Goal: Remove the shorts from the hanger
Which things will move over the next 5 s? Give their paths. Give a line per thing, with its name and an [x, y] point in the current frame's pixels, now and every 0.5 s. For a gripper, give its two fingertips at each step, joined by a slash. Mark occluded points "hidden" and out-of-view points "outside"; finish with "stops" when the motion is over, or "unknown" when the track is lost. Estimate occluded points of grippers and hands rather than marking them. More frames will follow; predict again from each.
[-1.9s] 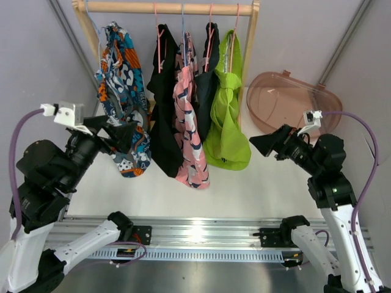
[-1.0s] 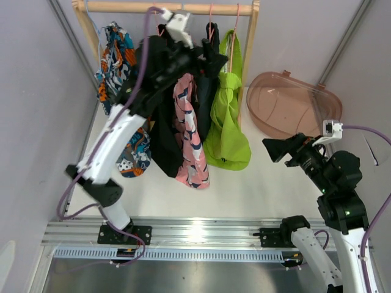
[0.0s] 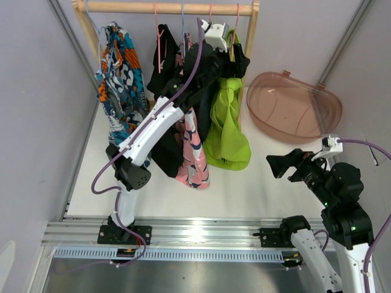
lime green shorts: [227, 113] [225, 109] [214, 116] [191, 137] [169, 157] [172, 166] [187, 165] [194, 177] [214, 160] [268, 112] [298, 101]
pink patterned shorts: [190, 119] [190, 119] [187, 118] [183, 114] [180, 111] [179, 113] [179, 114] [179, 115] stops
pink hanger: [233, 46] [230, 46] [218, 53] [194, 86] [172, 117] [176, 129] [173, 126] [157, 118] [151, 119] [157, 128] [162, 136]
robot's left gripper: [229, 58]/[249, 61] [235, 58]/[235, 58] [219, 41]/[219, 41] [188, 90]/[188, 90] [158, 128]/[158, 128] [165, 145]/[165, 145] [160, 149]/[160, 149] [149, 152]/[149, 152] [151, 118]/[151, 118] [148, 153]/[148, 153] [155, 156]/[155, 156]
robot's right gripper: [268, 156]/[288, 155] [270, 159]/[290, 159] [267, 159]/[287, 160] [266, 153]/[286, 153] [250, 137]/[266, 132] [225, 130]/[231, 127] [255, 112]/[255, 112] [250, 116]/[250, 116] [225, 138]/[225, 138] outside [274, 90]/[294, 95]

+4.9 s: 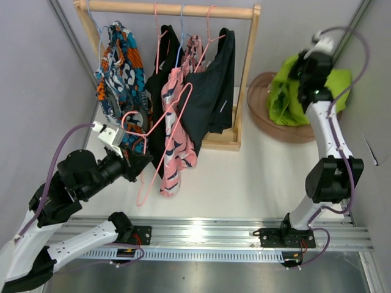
lime green shorts: [304, 93] [296, 104] [293, 108] stops
pink hanger: [158, 139] [188, 109] [223, 75] [229, 52] [236, 46] [237, 52] [229, 54] [245, 61] [230, 61] [226, 58] [227, 57]
robot's left gripper: [153, 156]/[153, 156] [174, 132]/[174, 132] [220, 77]/[220, 77] [225, 59]/[225, 59] [237, 49]/[237, 49] [239, 53]/[242, 53] [215, 56]/[239, 63] [183, 42]/[208, 47] [198, 53]/[219, 59] [200, 55]/[219, 60] [206, 60]/[206, 60]
robot's right gripper: [296, 64]/[297, 64] [293, 101]/[315, 112] [300, 135]/[324, 146] [294, 151]/[318, 161] [290, 154]/[314, 163] [289, 155]/[312, 164] stops

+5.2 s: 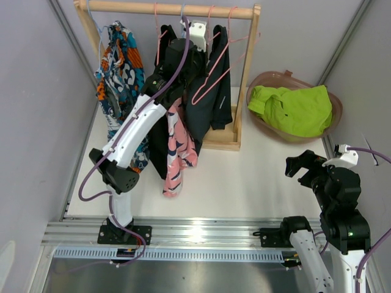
dark grey shorts: [208, 92] [200, 93] [182, 127] [172, 157] [182, 174] [194, 172] [207, 169] [253, 138] [311, 98] [344, 70] [329, 85]
pink patterned shorts: [180, 117] [177, 120] [176, 111] [176, 108] [176, 111] [176, 112] stops
pink hanger: [208, 46] [194, 36] [171, 80] [162, 121] [172, 130] [172, 123] [172, 116] [165, 121] [160, 125] [160, 126] [170, 112]
robot's left gripper: [206, 59]/[206, 59] [191, 48]/[191, 48] [169, 95]/[169, 95] [156, 138]/[156, 138] [162, 147]/[162, 147] [164, 144]/[164, 144] [157, 142]/[157, 142] [162, 117]/[162, 117] [159, 142]/[159, 142] [156, 146]/[156, 146] [156, 150]/[156, 150]
robot's right gripper: [289, 158]/[312, 166] [289, 158]/[311, 167] [280, 157]/[302, 162] [258, 150]/[274, 142] [232, 145]/[248, 133] [246, 128]/[246, 128] [276, 119]/[276, 119] [214, 169]/[214, 169] [327, 75]/[327, 75] outside [336, 31]/[336, 31]

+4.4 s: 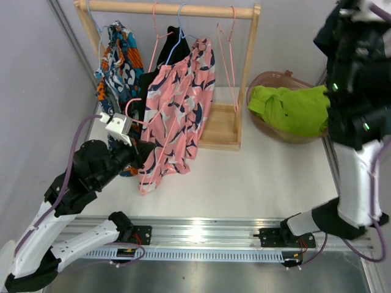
dark grey shorts: [347, 67] [332, 83] [317, 98] [304, 112] [304, 114] stops
pink hanger: [158, 128] [168, 114] [178, 100] [189, 85] [213, 64] [210, 50] [214, 54] [214, 58] [217, 58] [212, 58] [213, 58]
robot's left gripper: [155, 144]/[155, 144] [155, 150]/[155, 150] [165, 144]/[165, 144] [184, 97]/[184, 97] [213, 67]/[213, 67] [206, 48]/[206, 48] [214, 53]/[218, 54] [180, 66]/[205, 71] [151, 42]/[181, 47] [163, 47]/[189, 51] [169, 51]/[185, 54]
robot's right gripper: outside [337, 30]/[337, 30] [275, 100]/[294, 105] [272, 124]/[295, 130] [283, 151]/[306, 156] [282, 159]/[305, 163] [280, 163]/[303, 166] [281, 164]/[304, 168] stops

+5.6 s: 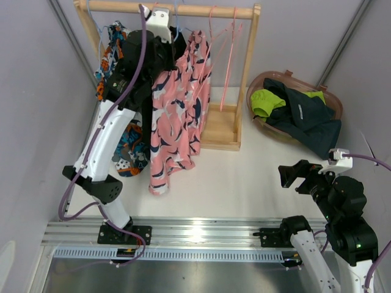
pink patterned shorts: [179, 112] [169, 112] [156, 148] [155, 175] [162, 181] [168, 181] [178, 177] [166, 179] [160, 177] [178, 173] [201, 175]
light blue hanger: [178, 42] [159, 42] [159, 93] [168, 134] [171, 142] [171, 140] [173, 136] [170, 131] [161, 129] [161, 135] [118, 167]
robot's left gripper: [173, 50]/[173, 50] [155, 45]/[155, 45] [146, 111]/[146, 111] [151, 152]/[151, 152] [154, 156]/[154, 156] [152, 153]/[152, 153] [152, 150]/[152, 150] [150, 143]/[150, 143] [134, 140]/[134, 140] [136, 142]/[136, 142] [129, 141]/[129, 141]
robot's right gripper: [281, 166]/[303, 169] [281, 166]/[304, 169] [262, 159]/[280, 151] [225, 159]/[242, 146] [225, 155]/[243, 143] [242, 146]/[242, 146] [259, 142]/[259, 142] [225, 168]/[225, 168] [241, 158]/[241, 158] [264, 138]/[264, 138] [276, 131]/[276, 131]

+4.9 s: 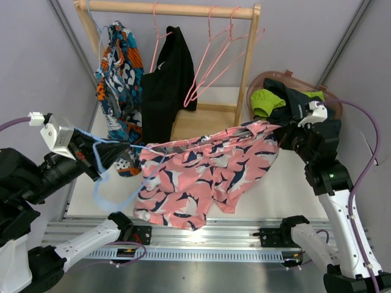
pink patterned shorts: [202, 174] [238, 151] [281, 124] [306, 106] [305, 110] stops
light blue hanger: [119, 166] [130, 140] [144, 108] [155, 84] [162, 79] [168, 74] [172, 61] [176, 50] [180, 43] [179, 71] [172, 73]
black shorts: [166, 96] [165, 97] [164, 98] [164, 99] [166, 97] [167, 95] [172, 94] [177, 93] [180, 92] [169, 99] [169, 98]
robot's left gripper: [129, 141]/[129, 141] [138, 109]/[138, 109] [125, 113]/[125, 113] [131, 103]/[131, 103] [138, 102]/[138, 102] [144, 92]/[144, 92] [132, 89]/[132, 89] [141, 82]/[141, 82] [158, 66]/[158, 66] [152, 97]/[152, 97] [150, 99]/[150, 99]
robot's right gripper: [277, 130]/[277, 130] [264, 142]/[264, 142] [320, 72]/[320, 72] [369, 15]/[369, 15] [360, 6]/[360, 6] [280, 104]/[299, 113] [280, 123]/[302, 130] [275, 143]/[297, 148] [275, 149]/[296, 153] [267, 154]/[287, 154] [270, 159]/[291, 158]

